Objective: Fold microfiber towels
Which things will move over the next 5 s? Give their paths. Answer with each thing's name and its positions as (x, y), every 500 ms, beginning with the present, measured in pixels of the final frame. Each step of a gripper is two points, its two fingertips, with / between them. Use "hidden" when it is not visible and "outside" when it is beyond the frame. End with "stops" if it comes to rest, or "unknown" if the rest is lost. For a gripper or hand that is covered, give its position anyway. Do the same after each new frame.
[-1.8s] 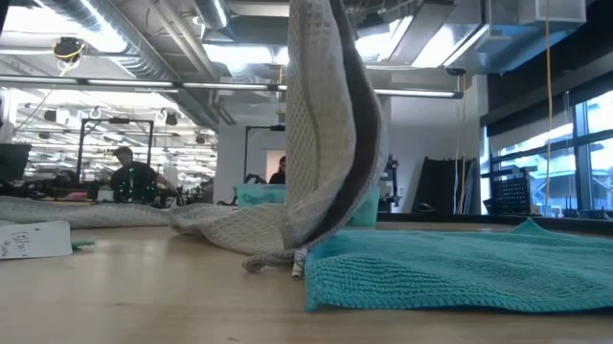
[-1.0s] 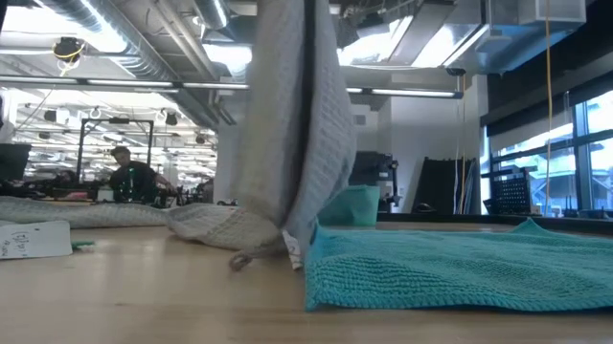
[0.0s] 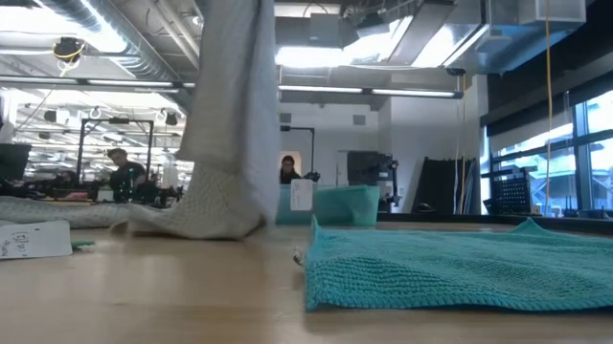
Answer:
gray waffle-weave towel: (226, 126) (218, 116) (210, 106) (207, 101) (215, 101) (240, 94) (288, 85) (331, 85) (338, 72) (354, 54) (332, 96)
robot's right gripper: outside outside/(282, 11) (286, 62)/(301, 77) (289, 110)/(301, 122) (320, 132)/(321, 132) outside outside outside outside outside outside

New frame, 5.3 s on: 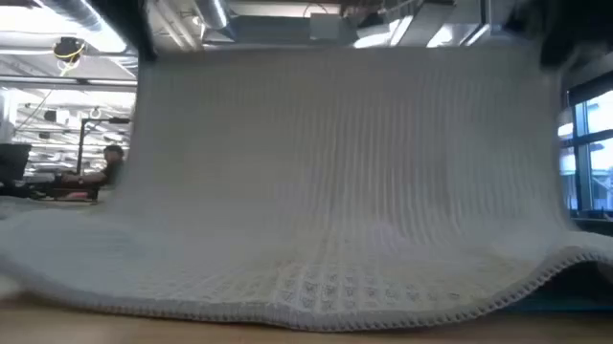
gray waffle-weave towel: (335, 196) (362, 183) (356, 165) (374, 109) (365, 62) (360, 119) (381, 199) (407, 220) (417, 220) stops
robot's left gripper: (150, 62)/(150, 62) (184, 87)/(184, 87) (213, 50)/(213, 50) outside outside outside (174, 91)/(174, 91) (160, 92)/(160, 92) (256, 36)/(253, 31) (250, 187)/(232, 185) (254, 214)/(244, 217)
robot's right gripper: (551, 72)/(551, 72) (496, 84)/(495, 84) (505, 85)/(504, 85) outside outside outside (578, 116)/(577, 116) (603, 37)/(601, 39) (605, 68)/(603, 70) (588, 62)/(586, 63) (575, 55)/(573, 57)

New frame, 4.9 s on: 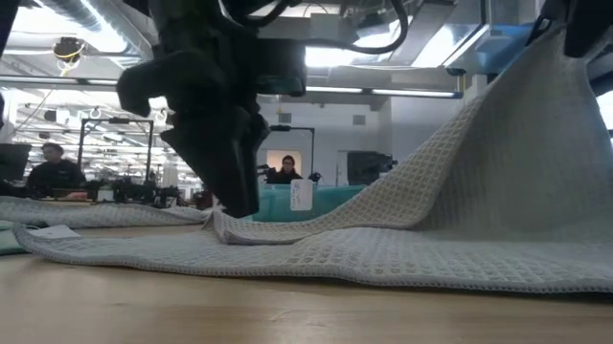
gray waffle-weave towel: (417, 220) (417, 220) (417, 220) (416, 220) (414, 220) (411, 221) (407, 223) stops
robot's left gripper: (252, 214)/(241, 217) (247, 218)/(232, 223) (257, 225)/(243, 229) (242, 254)/(226, 262) (241, 247)/(229, 255) (224, 247)/(222, 247) (214, 245)/(210, 246) (210, 245)/(201, 246) (201, 245)/(192, 246) (231, 223)/(225, 222) (215, 223)/(212, 223)
robot's right gripper: (578, 55)/(576, 57) (575, 55)/(573, 57) (573, 55)/(572, 57) (563, 55)/(561, 57) stops

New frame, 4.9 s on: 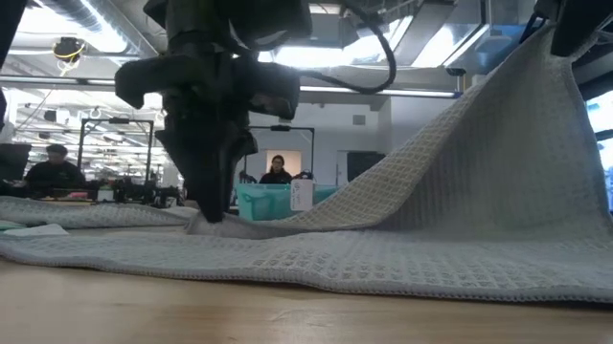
gray waffle-weave towel: (406, 223) (404, 221) (388, 210) (372, 212) (367, 215) (368, 209) (373, 198) (360, 181) (350, 192) (351, 236) (354, 261)
robot's left gripper: (220, 222)/(215, 222) (191, 223)/(190, 223) (175, 190)/(175, 190) (173, 177)/(173, 177) (205, 153)/(205, 153) (197, 156)/(197, 156) (158, 150)/(158, 150) (105, 140)/(105, 140) (68, 131)/(68, 131) (84, 133)/(70, 131) (126, 139)/(117, 139)
robot's right gripper: (563, 54)/(562, 56) (558, 55)/(557, 56) outside (603, 131)/(601, 132) (548, 106)/(547, 106) (575, 139)/(574, 139) outside outside outside outside outside

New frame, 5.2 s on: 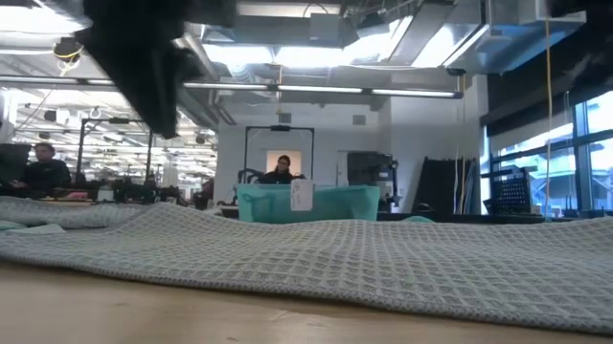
robot's left gripper: (169, 139)/(161, 136) (202, 150)/(195, 144) (163, 179)/(153, 171) (188, 179)/(179, 170) (187, 206)/(178, 200) (186, 208)/(176, 201) (177, 221)/(161, 203) (197, 217)/(180, 200) (170, 235)/(152, 219) (171, 237)/(153, 221) (186, 234)/(171, 217)
robot's right gripper: outside (610, 119)/(577, 146) outside outside/(597, 235) outside/(602, 234) outside/(595, 233) outside/(589, 228) outside/(597, 235) outside outside/(581, 226) (557, 114)/(534, 145)

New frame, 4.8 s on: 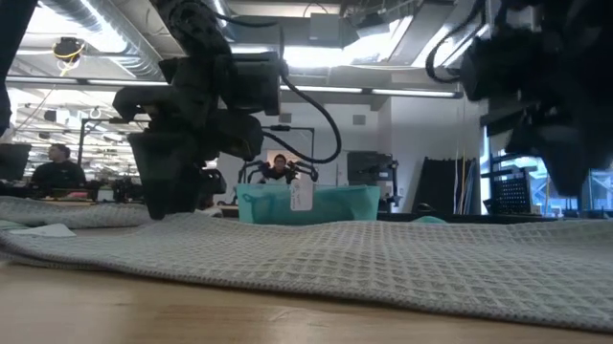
gray waffle-weave towel: (354, 261) (354, 261) (354, 261) (362, 242) (384, 229) (431, 235) (431, 235) (432, 235) (434, 236) stops
robot's left gripper: (176, 238)/(157, 223) (197, 233)/(184, 217) (181, 235)/(175, 229) (241, 154)/(241, 154) (339, 92)/(339, 91) (353, 88)/(353, 88) (348, 93)/(348, 93) (350, 92)/(350, 92) (351, 95)/(351, 95) stops
robot's right gripper: (599, 171)/(569, 196) (522, 63)/(509, 99) (563, 7)/(543, 57) outside/(571, 33) outside/(505, 30) outside/(431, 65) (350, 69)/(397, 152) (367, 113)/(418, 162) (383, 95)/(440, 155) (420, 125)/(473, 151) (403, 154)/(462, 171)

